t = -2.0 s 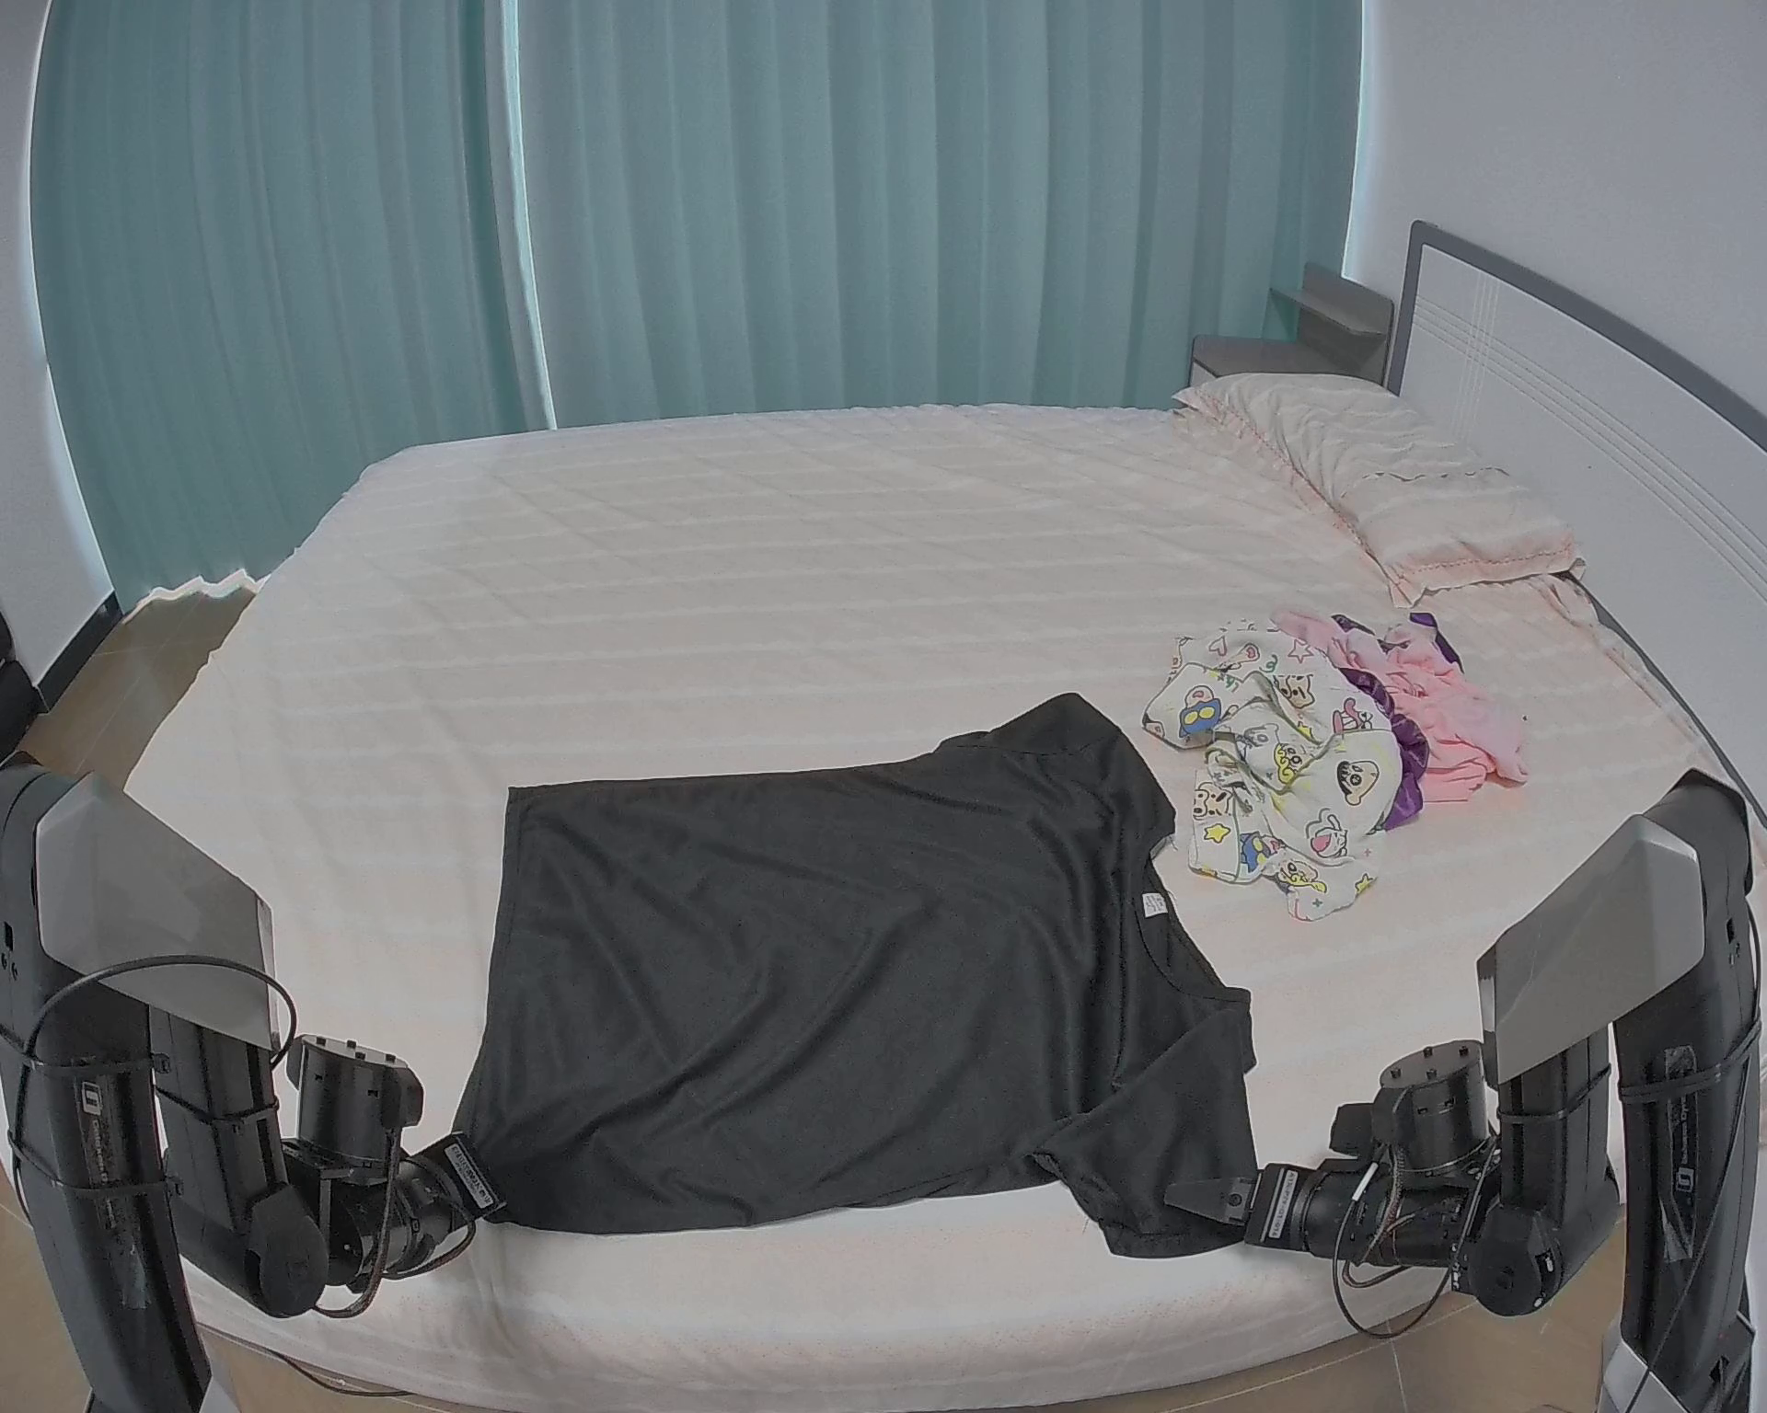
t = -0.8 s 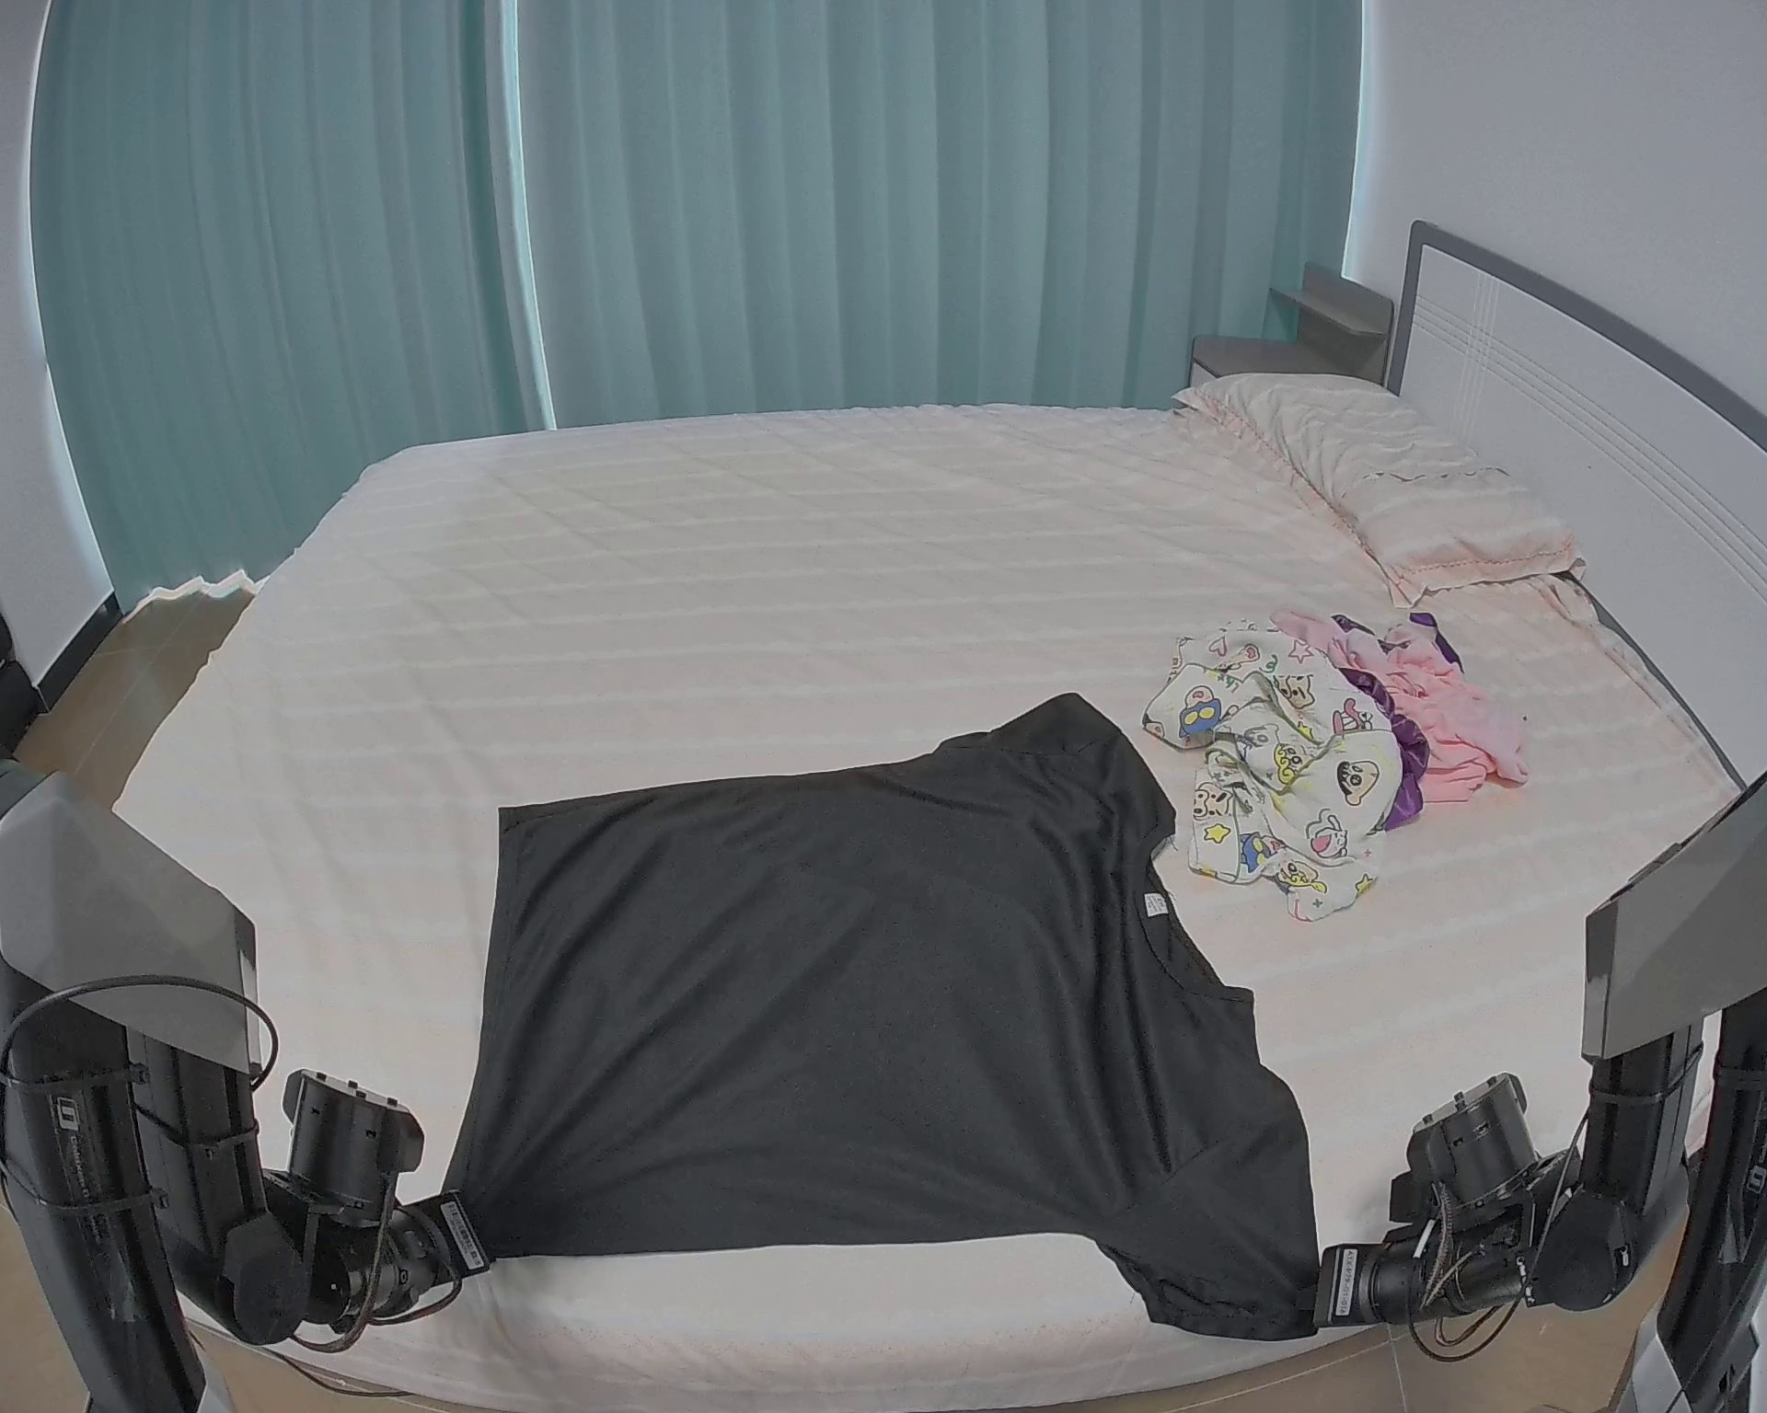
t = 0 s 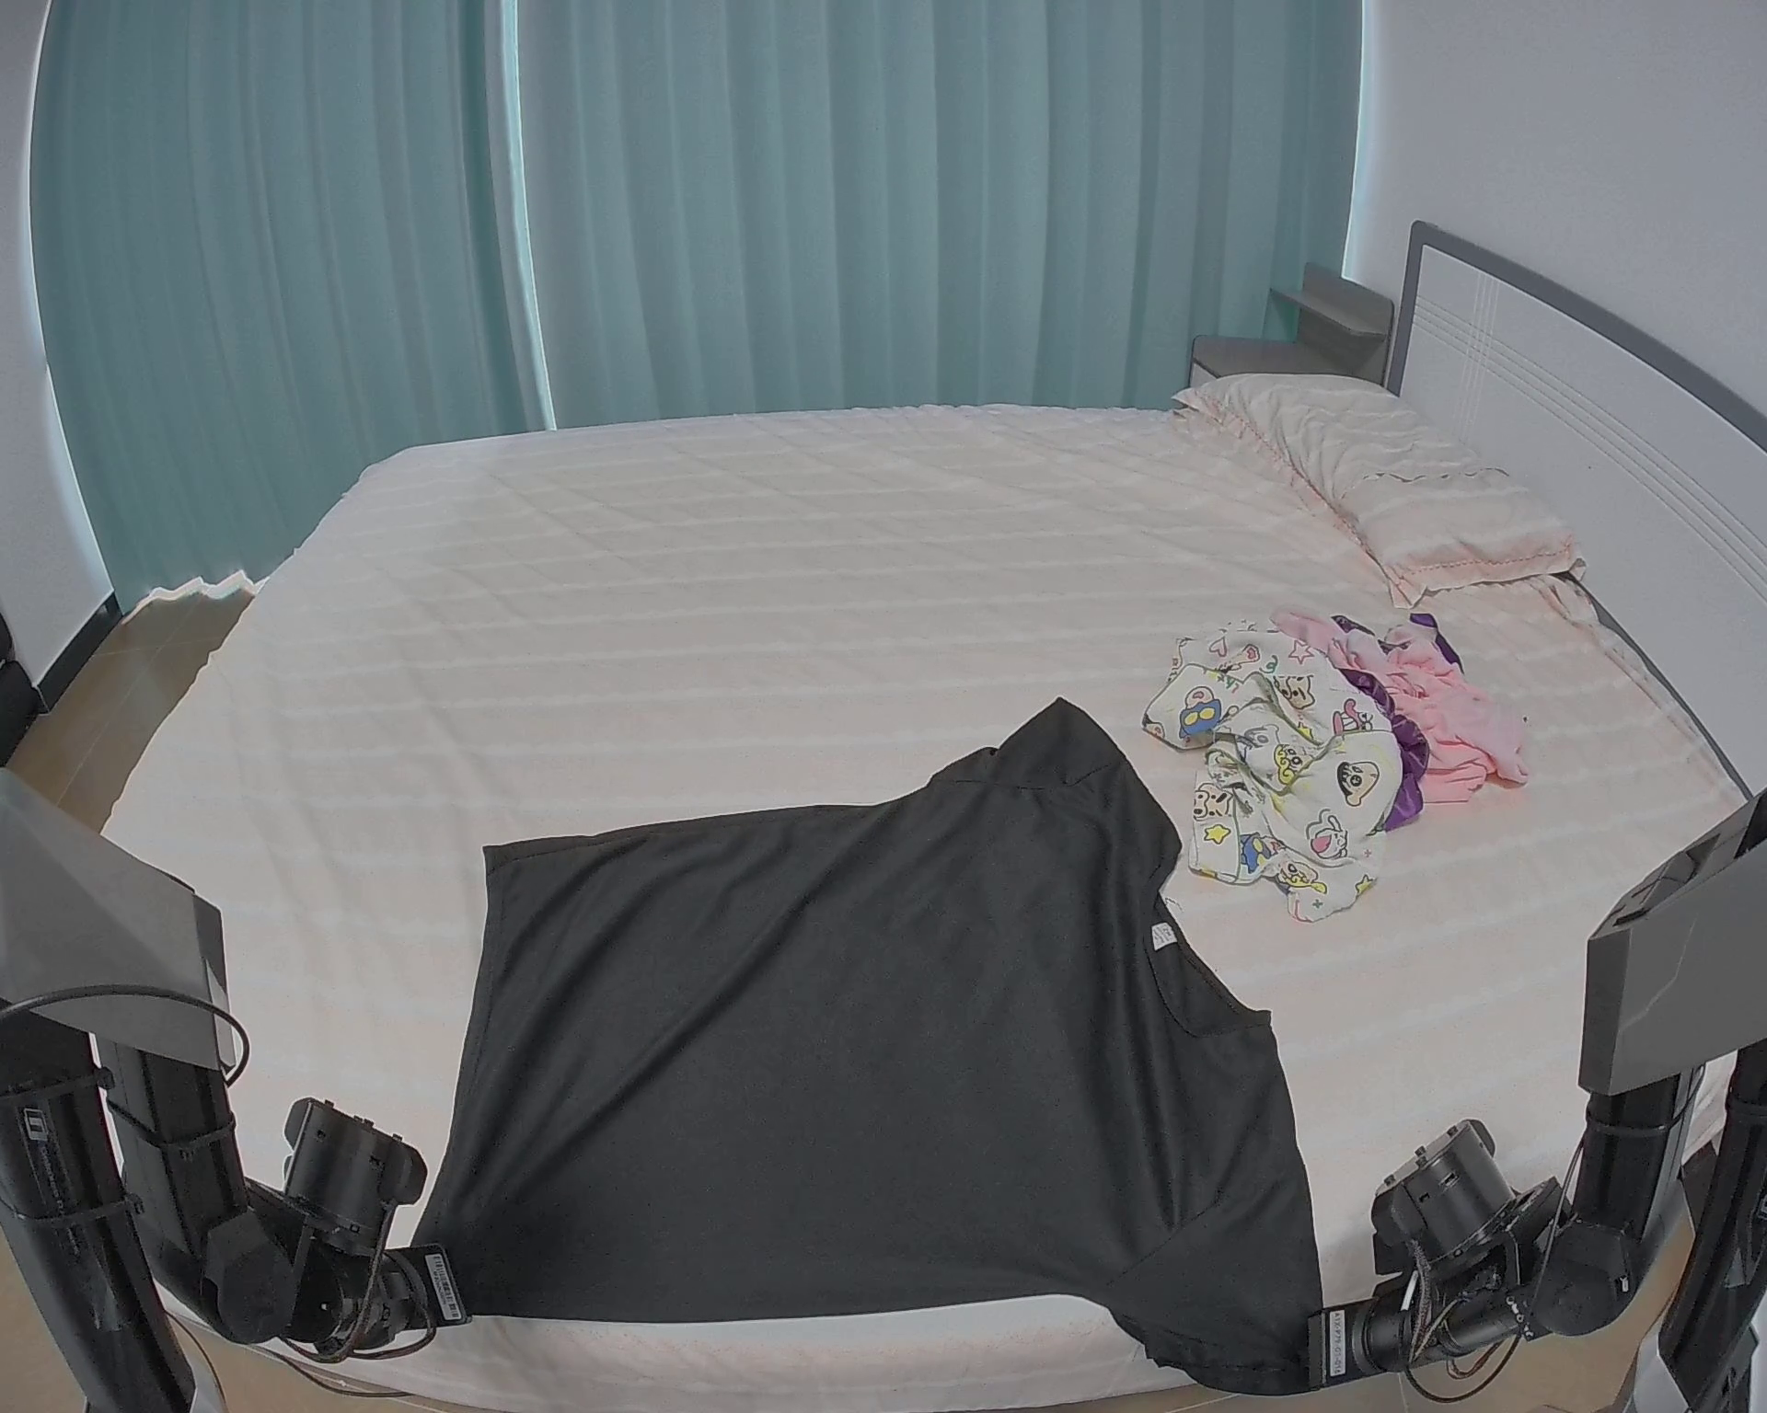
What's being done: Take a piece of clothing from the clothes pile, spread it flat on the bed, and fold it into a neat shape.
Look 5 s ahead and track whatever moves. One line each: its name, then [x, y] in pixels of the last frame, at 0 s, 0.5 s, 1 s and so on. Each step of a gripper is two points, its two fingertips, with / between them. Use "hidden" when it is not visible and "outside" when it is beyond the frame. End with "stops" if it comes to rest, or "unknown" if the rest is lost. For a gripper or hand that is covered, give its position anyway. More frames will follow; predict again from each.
black T-shirt: [875, 1065] [873, 1063] [874, 1088] [875, 1120] [875, 1137] [910, 1139] stops
robot's left gripper: [410, 1293]/[419, 1292] [363, 1269]/[482, 1250] [361, 1179]/[473, 1145] [365, 1167]/[475, 1130] stops
robot's right gripper: [1310, 1356]/[1316, 1354] [1257, 1328]/[1371, 1312] [1279, 1127]/[1377, 1149] [1270, 1104]/[1362, 1137] [1261, 1116]/[1354, 1148] [1259, 1099]/[1348, 1140] [1261, 1015]/[1340, 1062] [1252, 1014]/[1348, 1023] [1218, 1029]/[1320, 1023] [1268, 1024]/[1370, 1016] [1227, 1047]/[1331, 1027]

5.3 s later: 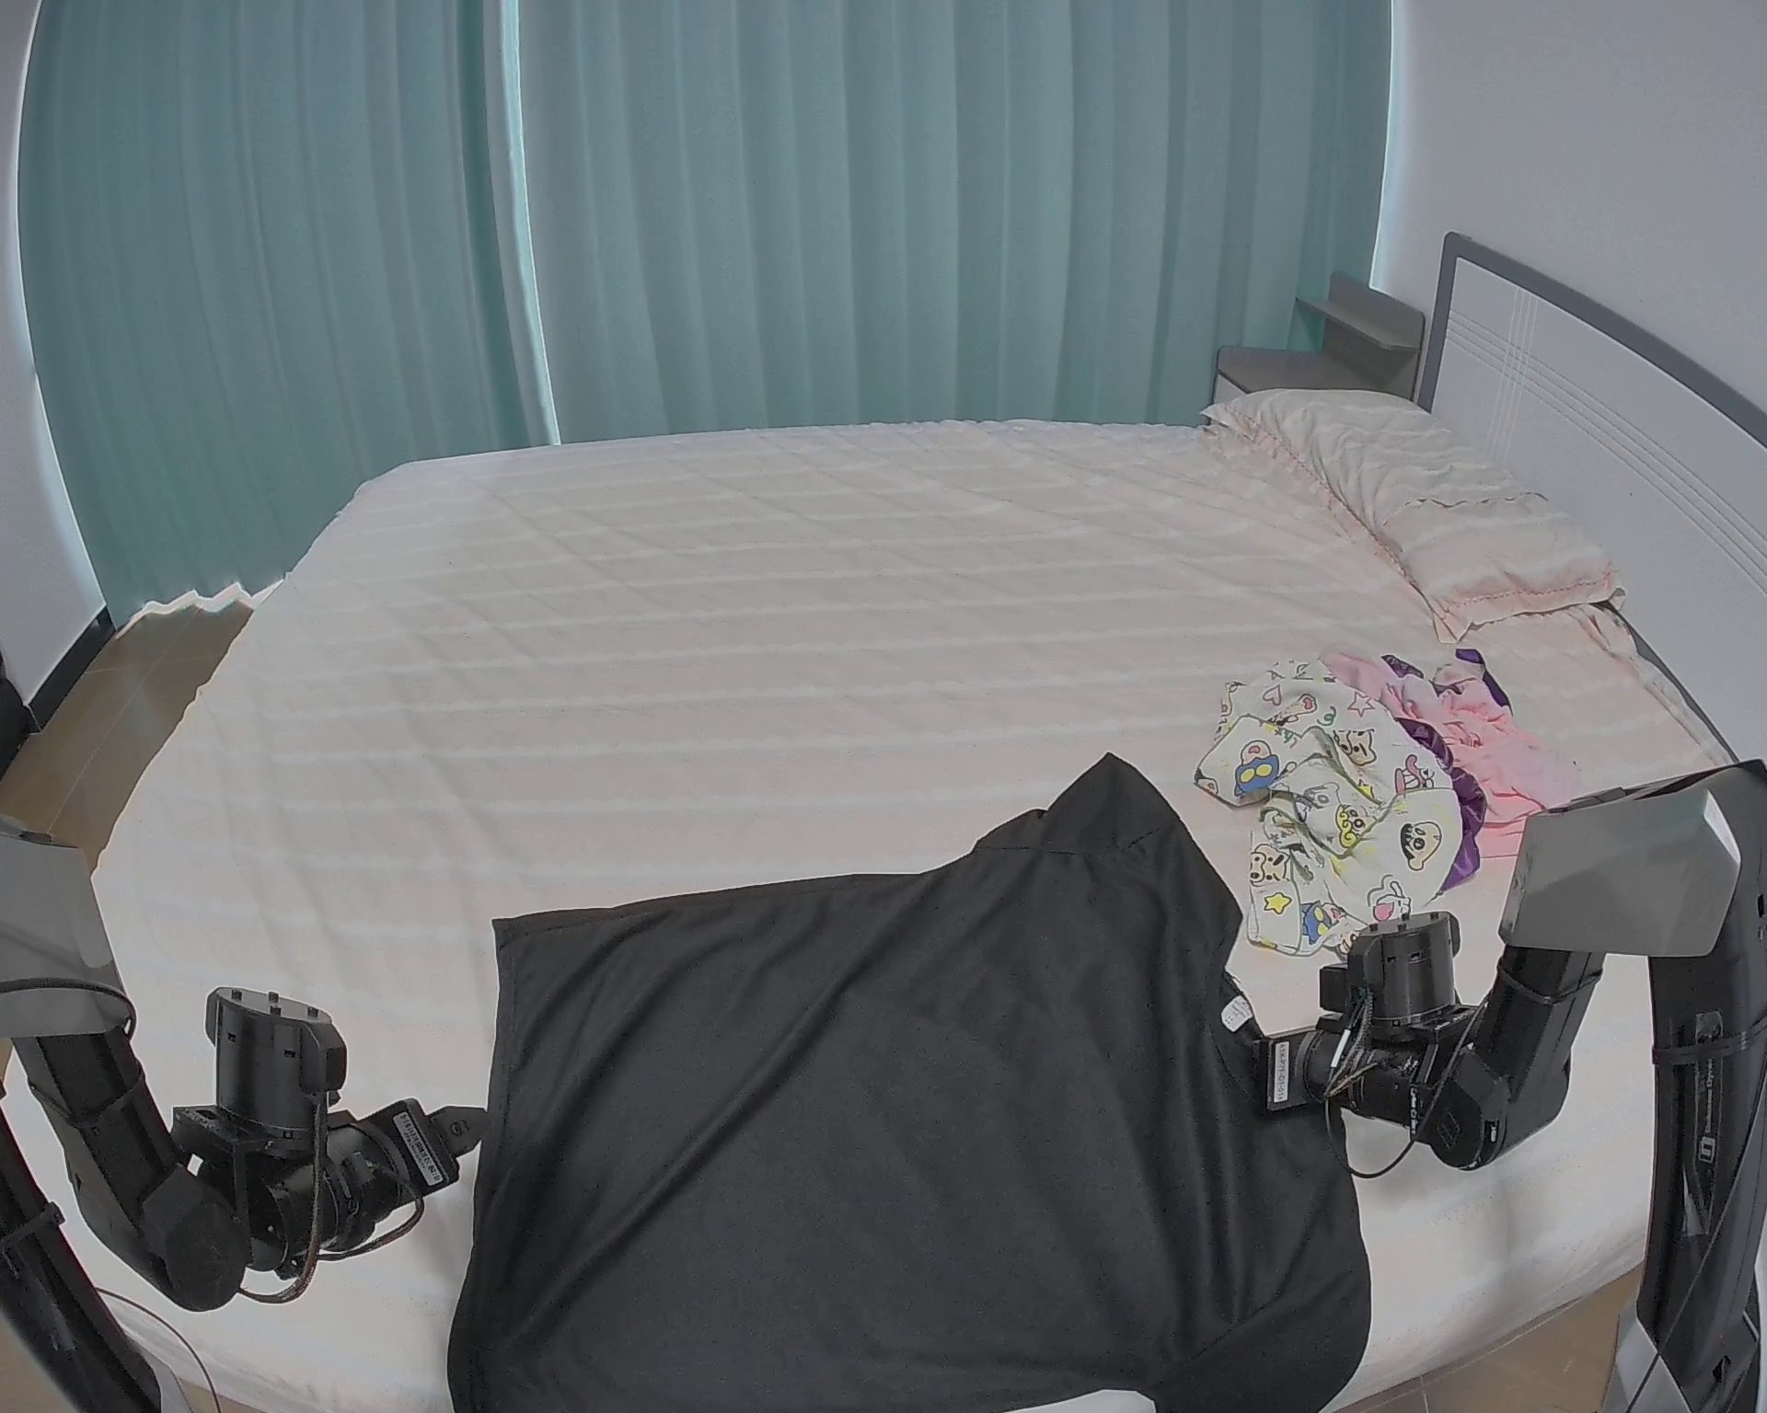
robot's left gripper: [376, 1169]/[482, 1121] [376, 1169]/[481, 1122] [374, 1171]/[480, 1124] [375, 1170]/[481, 1123] [378, 1152]/[482, 1102] [392, 1159]/[493, 1107] [434, 982]/[523, 907] [490, 917]/[586, 872] [496, 945]/[590, 911] [540, 936]/[545, 934] [528, 947]/[534, 945]
robot's right gripper: [1259, 1042]/[1284, 1038] [1306, 1039]/[1312, 1038] [1352, 1036]/[1358, 1036] [1311, 1022]/[1409, 1016] [1298, 942]/[1394, 959] [1234, 881]/[1321, 930] [1184, 836]/[1265, 900] [1172, 856]/[1260, 901] [1172, 841]/[1260, 883] [1147, 821]/[1238, 846] [1160, 835]/[1181, 840]

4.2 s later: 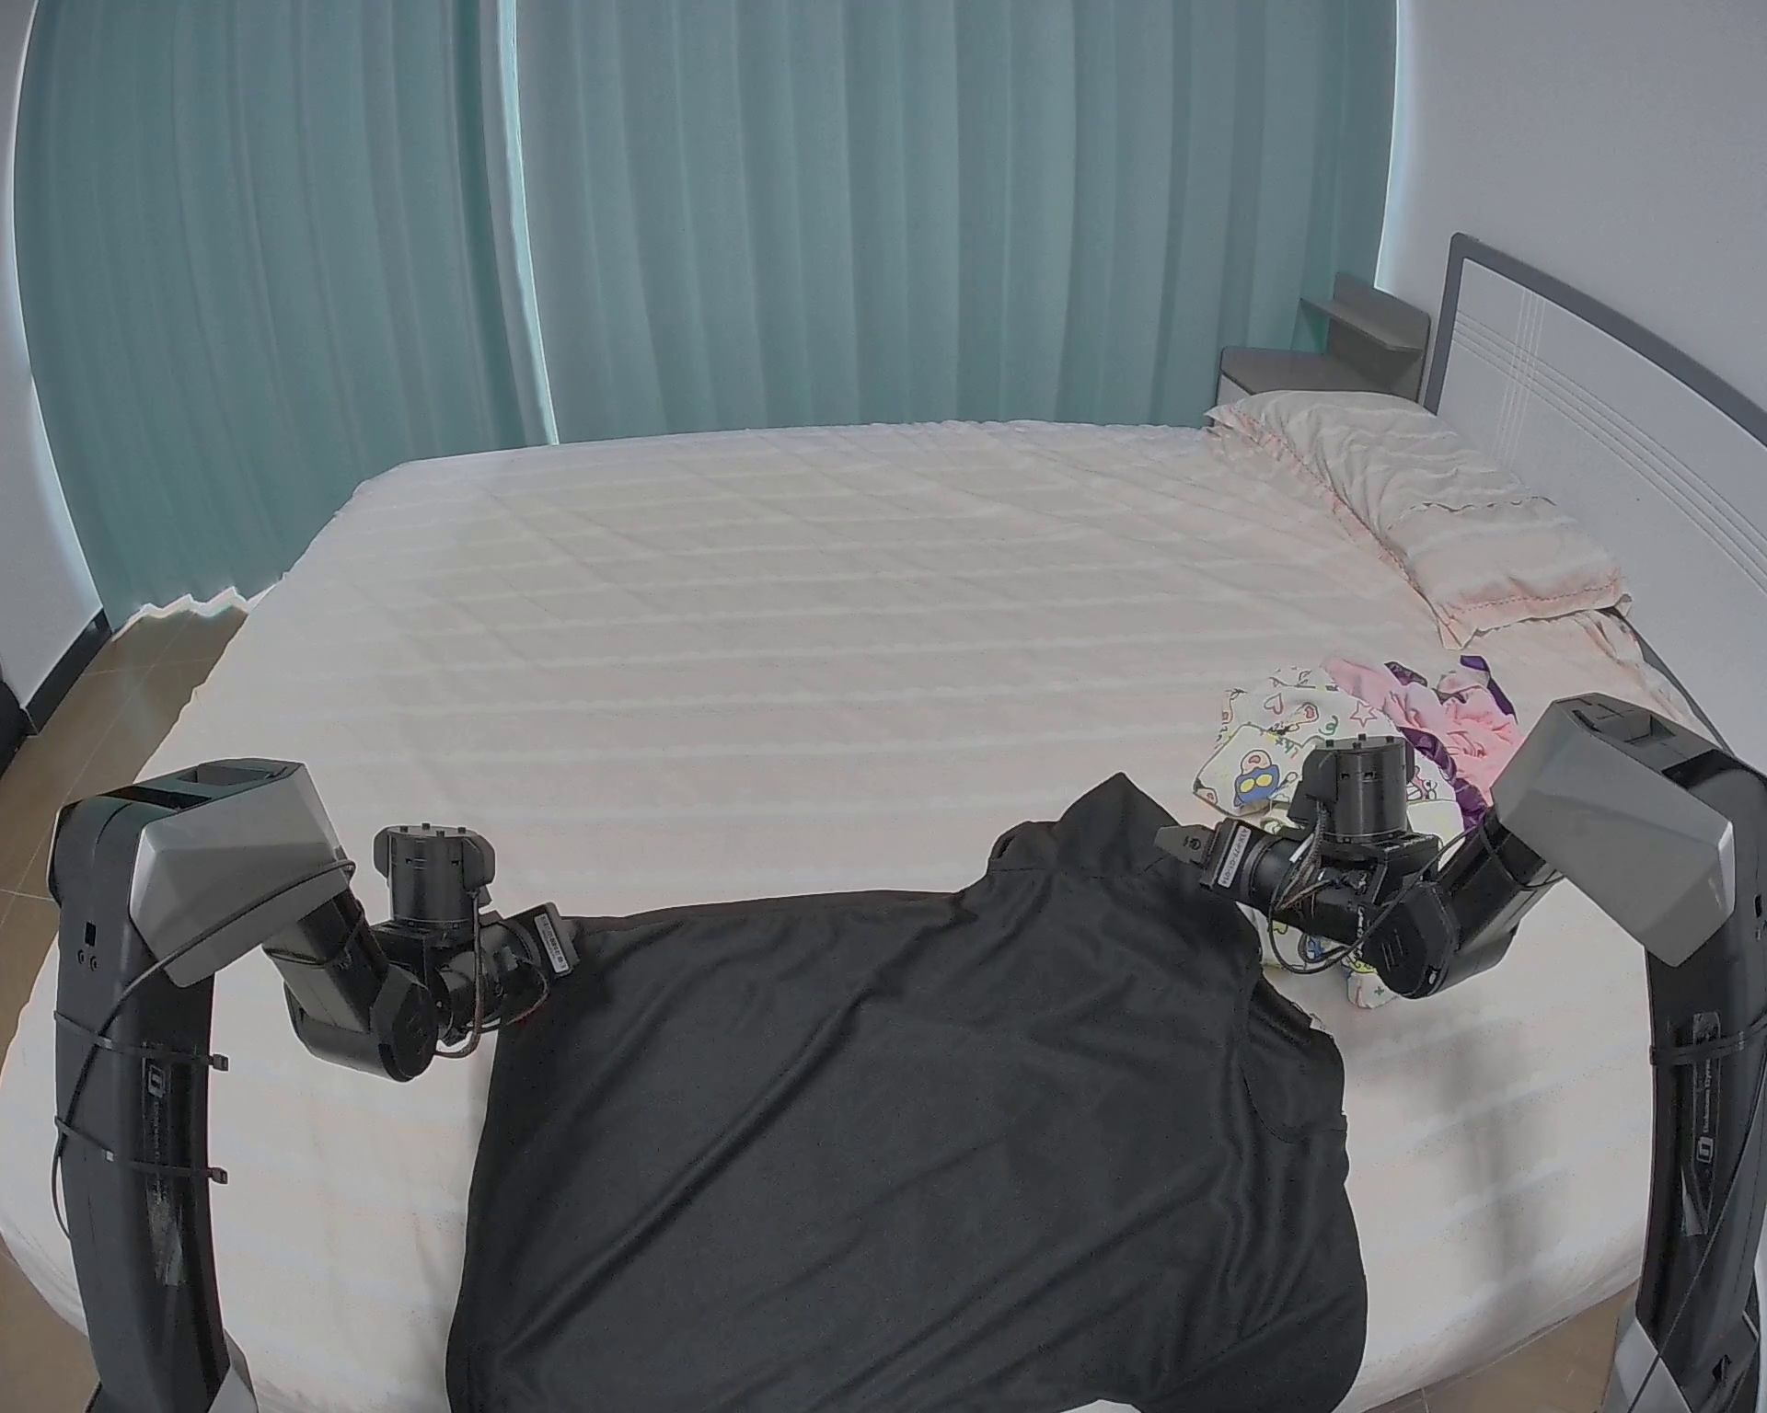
black T-shirt: [922, 1154] [922, 1154] [922, 1154] [922, 1156] [922, 1159] [922, 1160] [922, 1164] [920, 1184] stops
robot's left gripper: [529, 944]/[568, 929] [532, 935]/[538, 933] [526, 953]/[531, 951] [508, 974]/[514, 972] [501, 971]/[507, 969] [504, 971]/[509, 969] [501, 968]/[507, 966] [494, 990]/[500, 989] stops
robot's right gripper: [1166, 835]/[1254, 874] [1136, 820]/[1226, 840] [1177, 846]/[1181, 848] [1208, 914]/[1213, 915] [1168, 826]/[1249, 854] [1142, 831]/[1192, 852] [1201, 871]/[1205, 873] [1225, 978]/[1229, 980] [1202, 897]/[1284, 926] [1143, 863]/[1231, 899] [1147, 884]/[1169, 893]

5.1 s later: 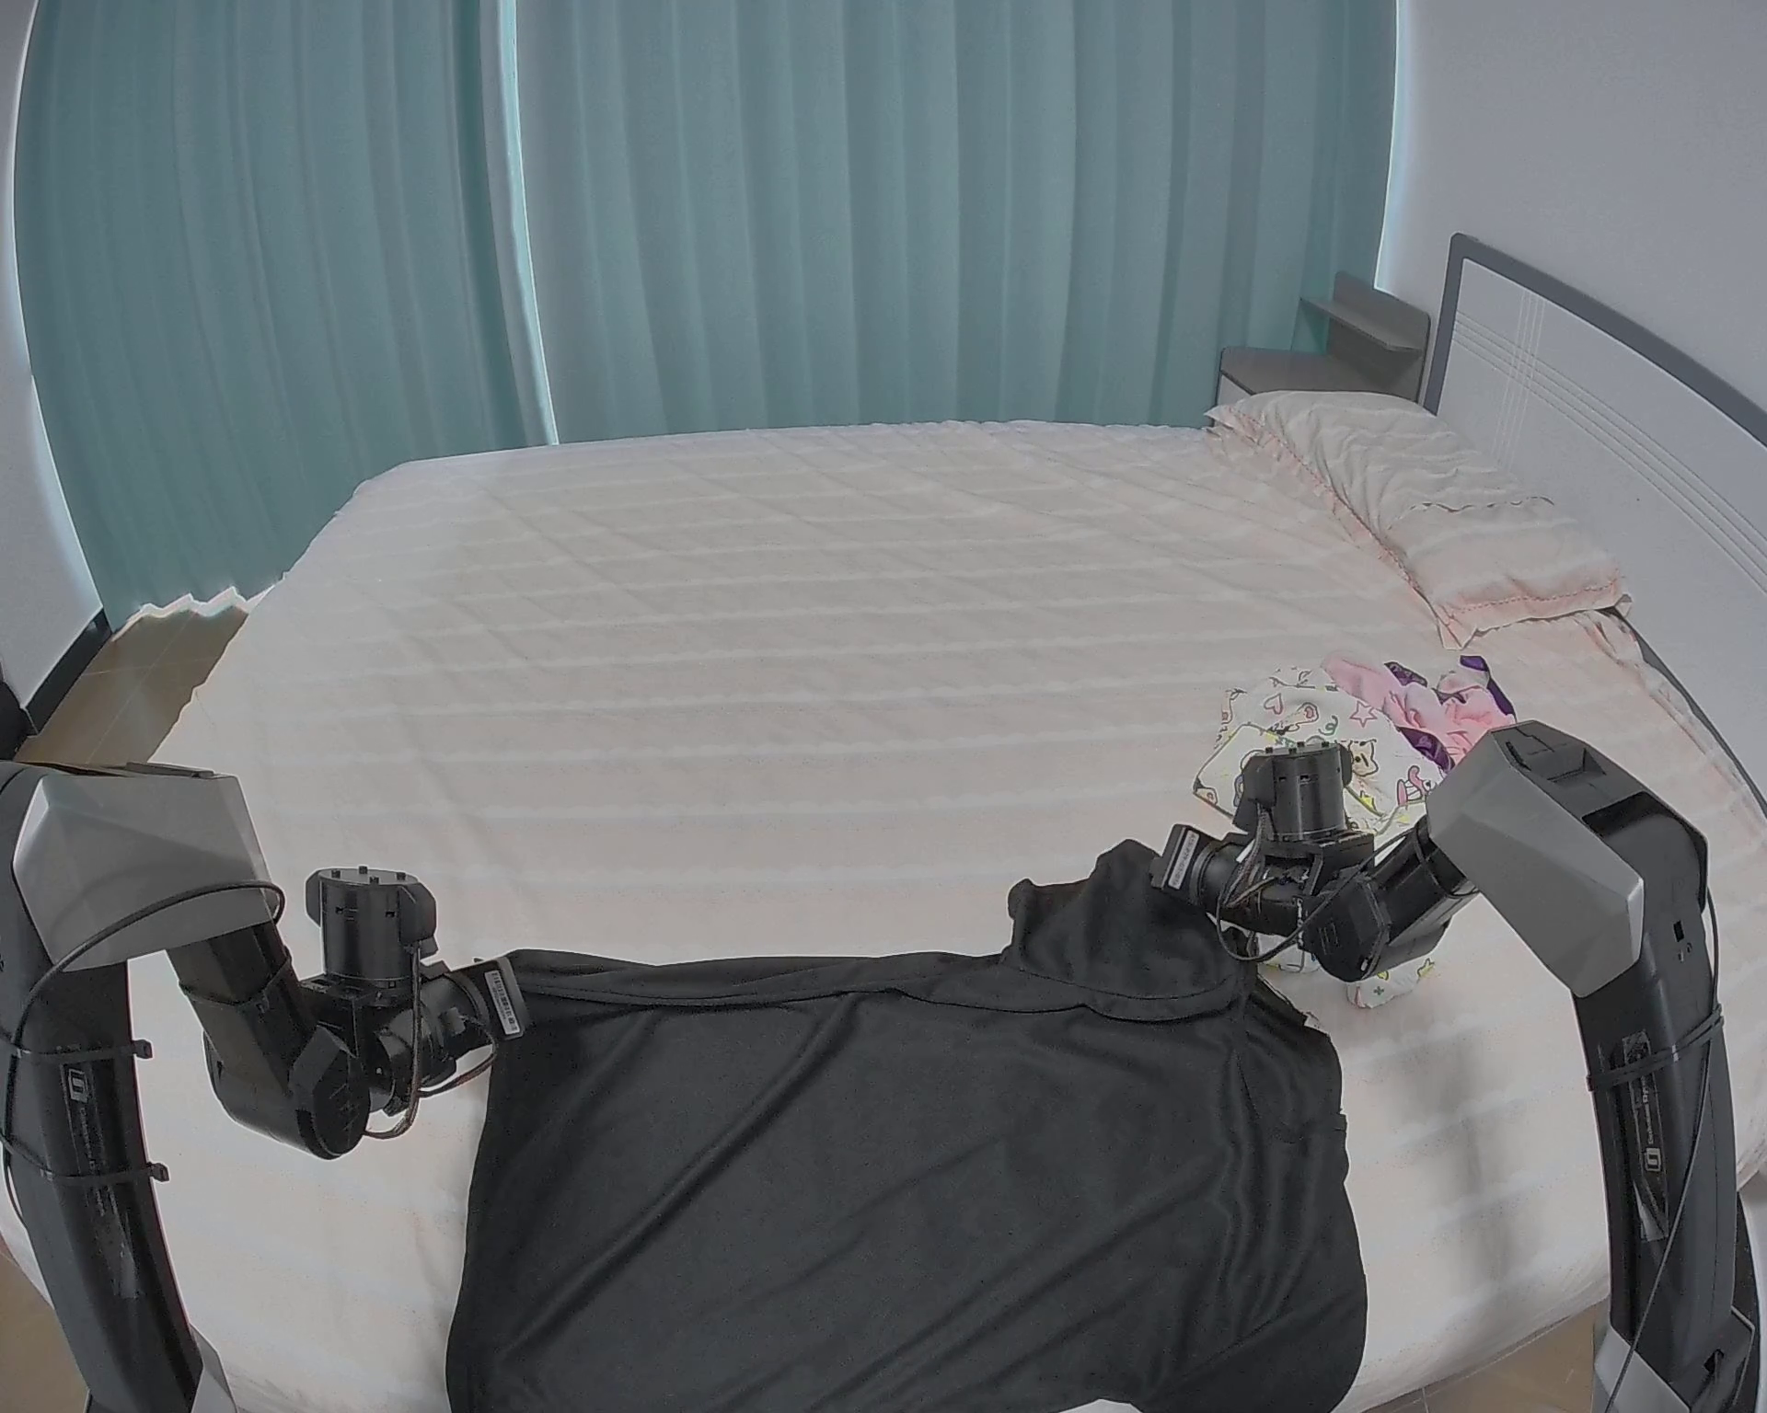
black T-shirt: [919, 1187] [919, 1152] [919, 1116] [921, 1128] [922, 1134] [922, 1134] [924, 1106] [928, 1046] [928, 1021] stops
robot's left gripper: [492, 986]/[498, 984] [485, 886]/[491, 884] [508, 866]/[513, 864] [483, 901]/[571, 864] [464, 909]/[564, 868] [432, 1053]/[535, 1005] [449, 1196]/[544, 1133] [463, 1237]/[560, 1176] [475, 1259]/[573, 1202] [506, 1231]/[545, 1205] [501, 1190]/[506, 1185]
robot's right gripper: [1158, 864]/[1164, 867] [1189, 684]/[1193, 686] [1183, 686]/[1187, 688] [1151, 725]/[1228, 769] [1195, 793]/[1275, 844] [1264, 891]/[1338, 963] [1302, 964]/[1359, 1044] [1301, 985]/[1359, 1064] [1297, 987]/[1356, 1064] [1290, 1033]/[1361, 1092] [1280, 1075]/[1356, 1112]

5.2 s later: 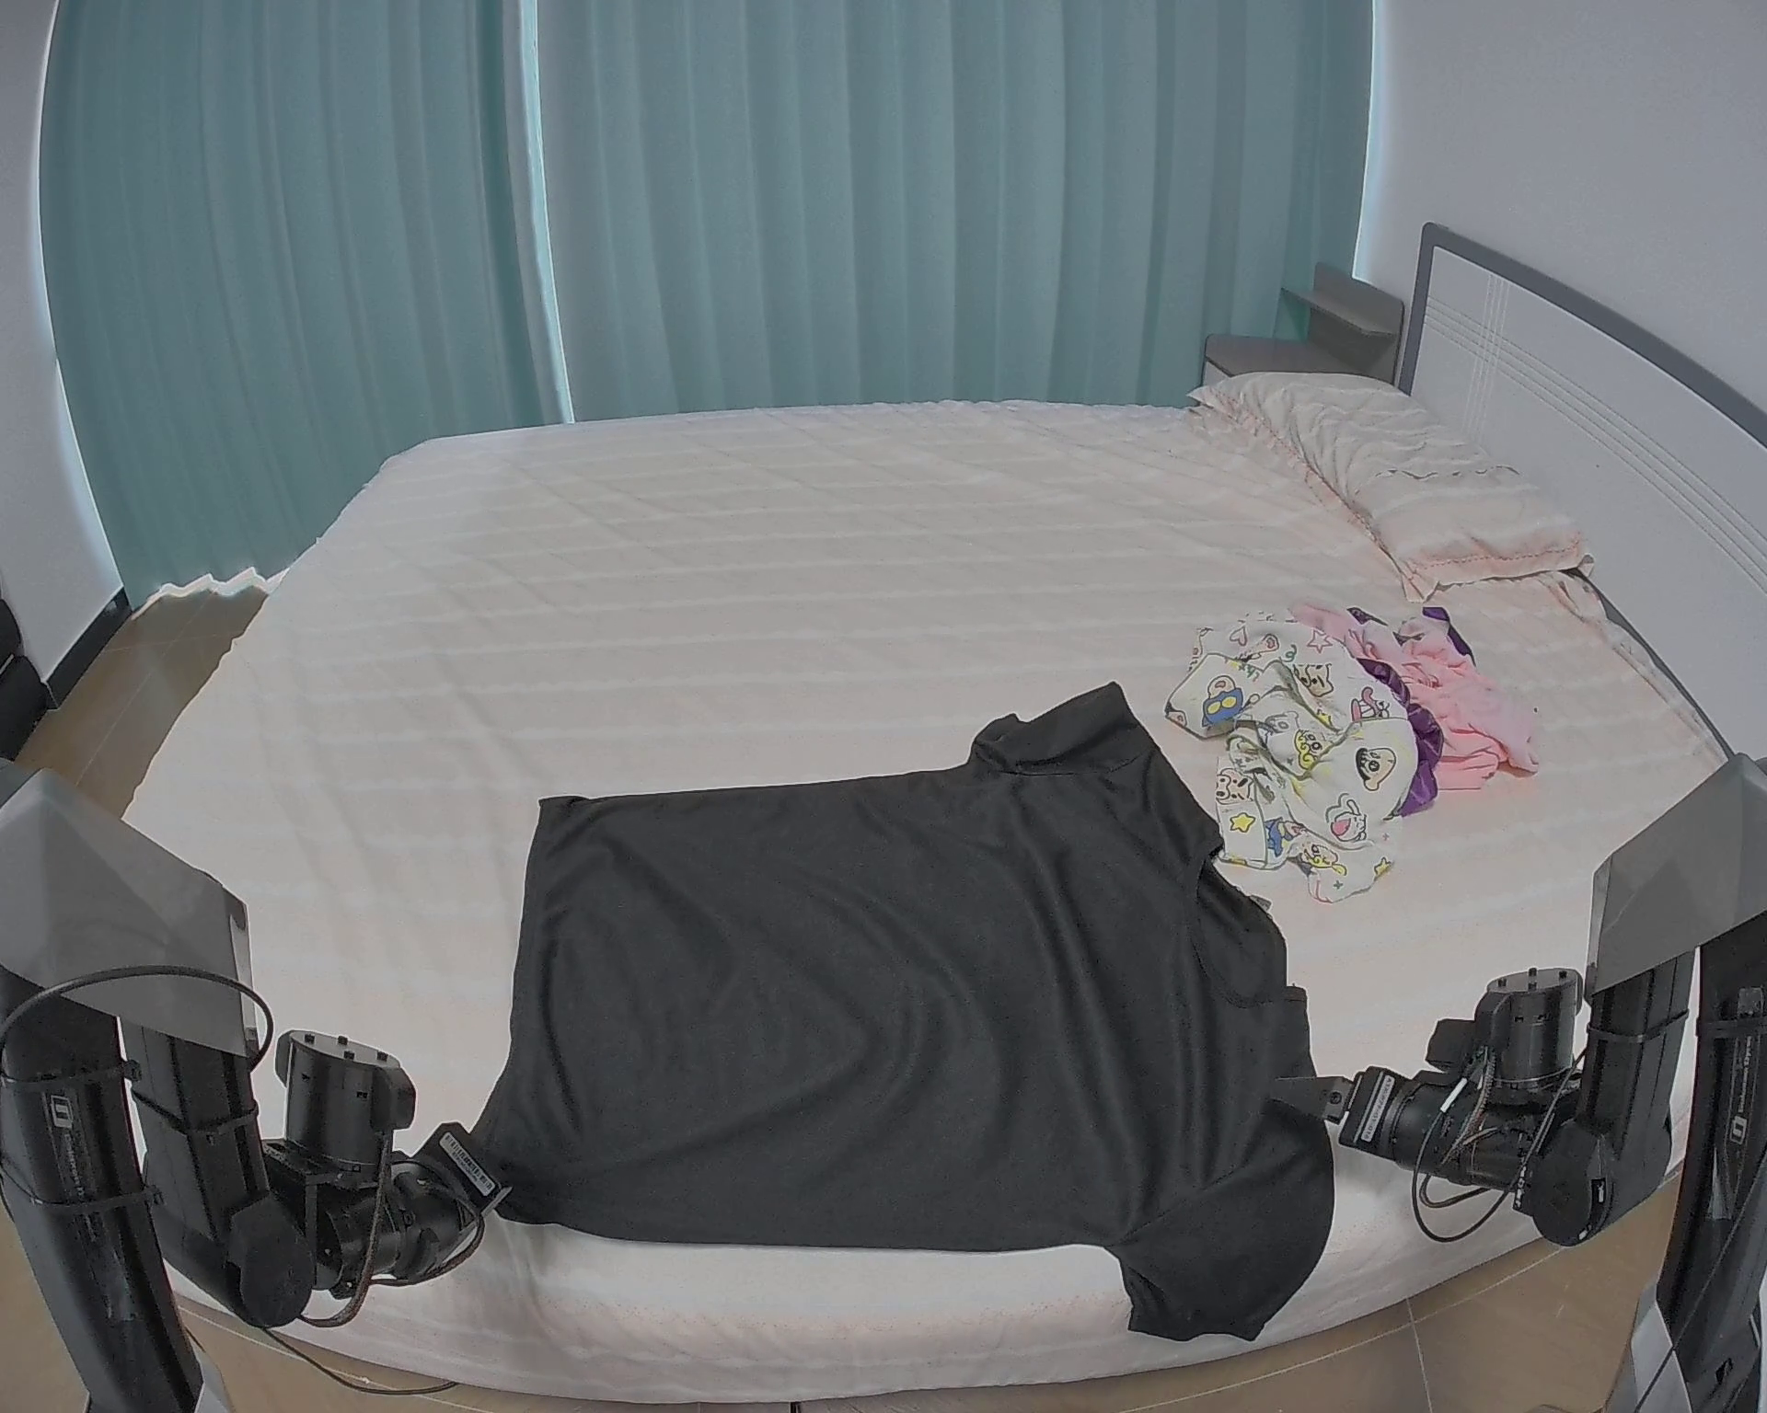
black T-shirt: [928, 1010] [921, 1002] [914, 994] [909, 981] [908, 980] [908, 980] [908, 980] [913, 986] [920, 997] [923, 1021] [918, 1052]
robot's left gripper: [495, 1189]/[500, 1184] [493, 1191]/[498, 1186] [493, 1194]/[498, 1188] [493, 1195]/[498, 1190] [494, 1194]/[499, 1189] [494, 1194]/[499, 1189] [494, 1194]/[499, 1189] [494, 1194]/[499, 1189] [488, 1181]/[493, 1177] [451, 1226]/[458, 1224] [465, 1260]/[473, 1258]
robot's right gripper: [1279, 1085]/[1356, 1116] [1265, 1083]/[1291, 1093] [1263, 998]/[1267, 999] [1233, 950]/[1300, 975] [1281, 995]/[1347, 1032] [1242, 1160]/[1317, 1190] [1198, 1192]/[1285, 1224] [1256, 1221]/[1265, 1224] [1312, 1263]/[1318, 1264] [1347, 1300]/[1353, 1300] [1363, 1347]/[1369, 1346]

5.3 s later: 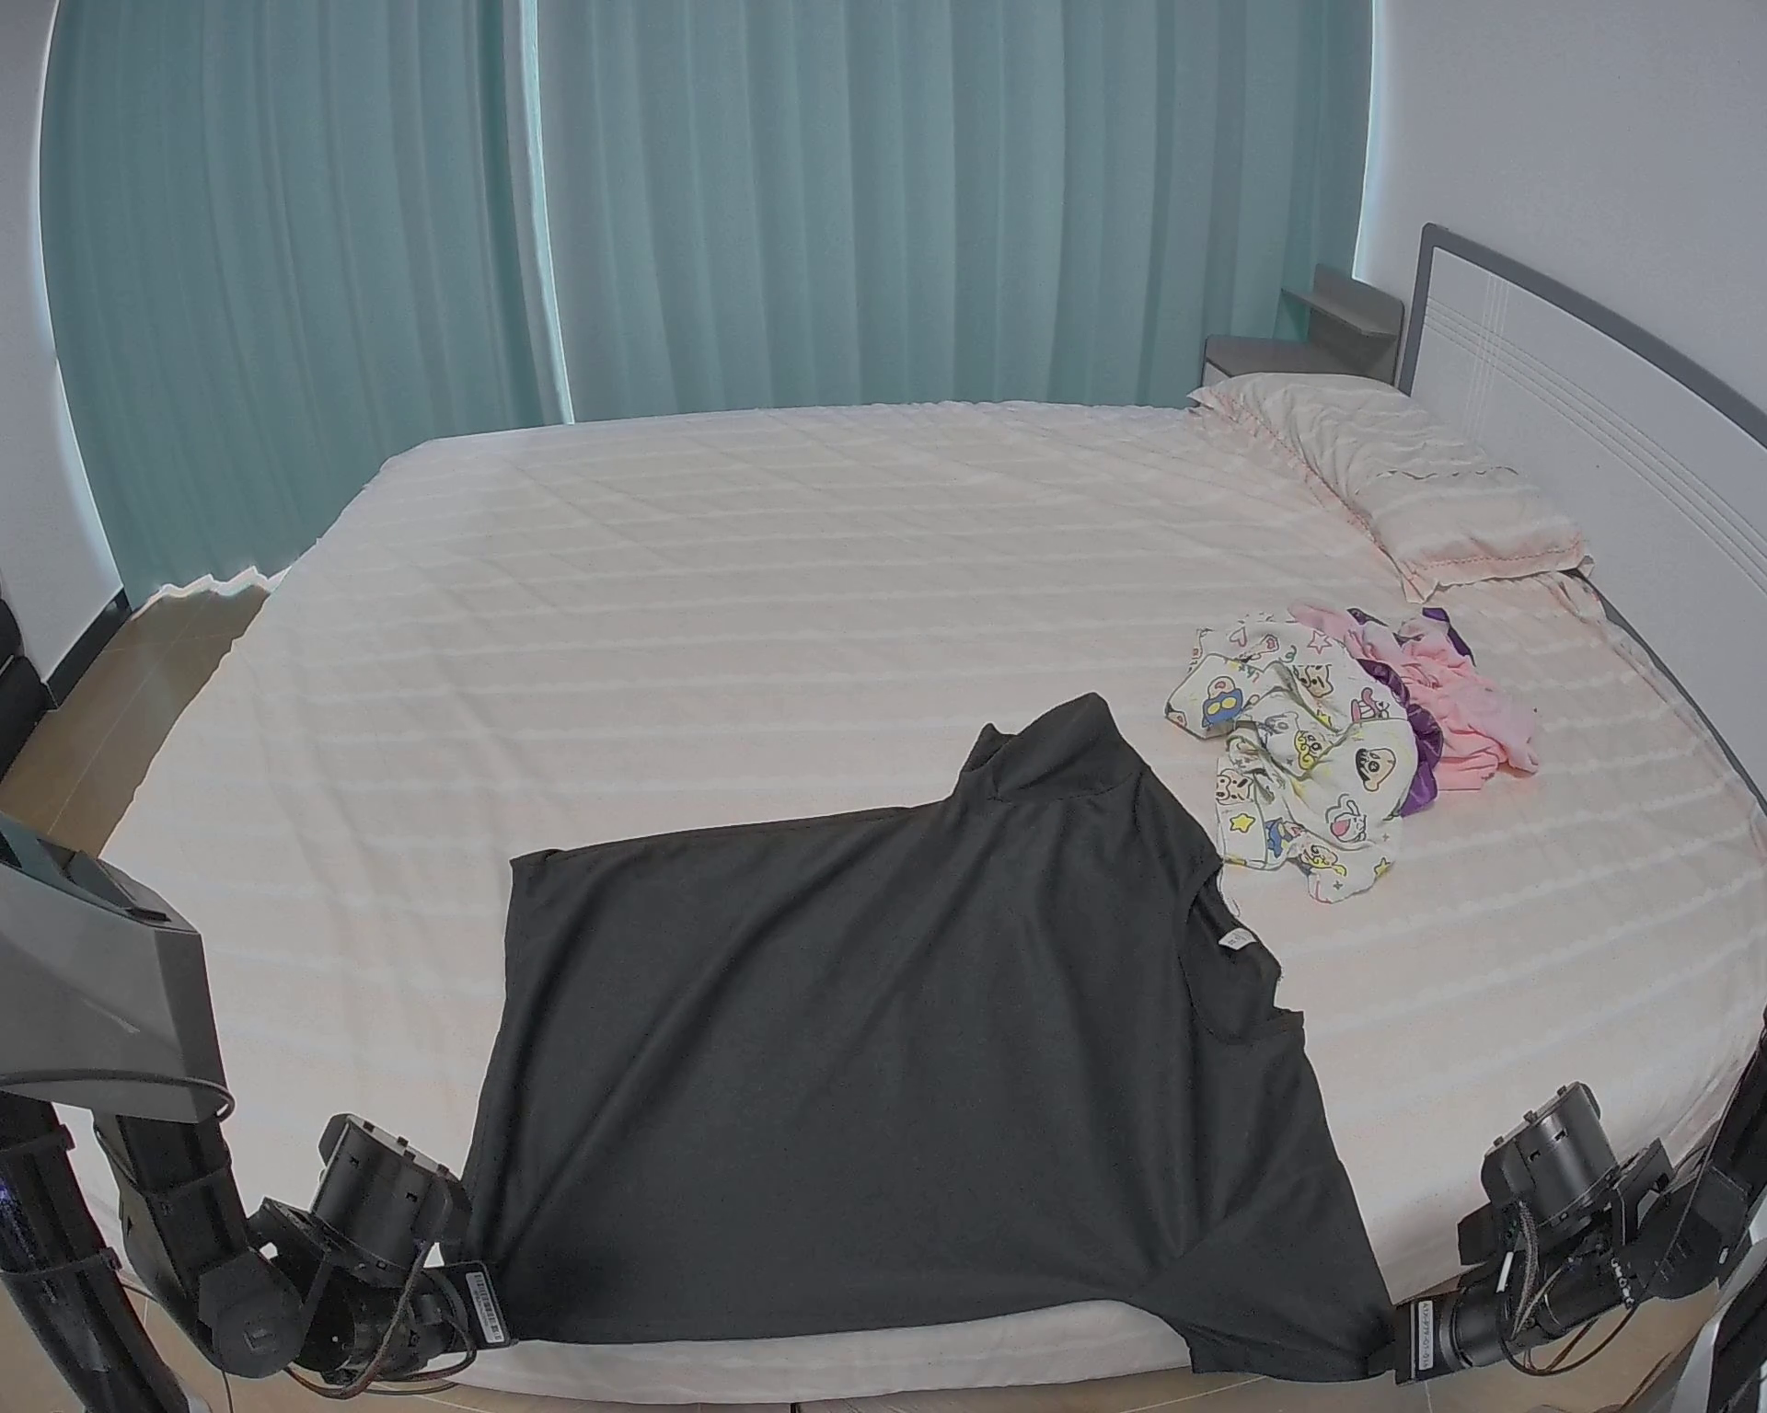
black T-shirt: [917, 1076] [906, 1104] [894, 1085] [894, 1040] [894, 1026] [894, 1021] stops
robot's left gripper: [465, 1307]/[473, 1306] [467, 1370]/[476, 1370] [477, 1262]/[485, 1260] [463, 1118]/[470, 1113] [462, 1118]/[469, 1114] [471, 1100]/[478, 1095] [489, 1095]/[495, 1091] [492, 1087]/[499, 1083] [466, 1098]/[540, 1044] [444, 1105]/[533, 1020] [462, 1151]/[533, 1048]
robot's right gripper: [1373, 1360]/[1379, 1358] [1382, 1365]/[1388, 1364] [1389, 1230]/[1395, 1230] [1374, 1071]/[1380, 1072] [1357, 996]/[1363, 998] [1323, 954]/[1329, 956] [1288, 923]/[1294, 925] [1255, 905]/[1261, 907] [1249, 904]/[1255, 905] [1204, 896]/[1300, 937] [1193, 884]/[1274, 962]

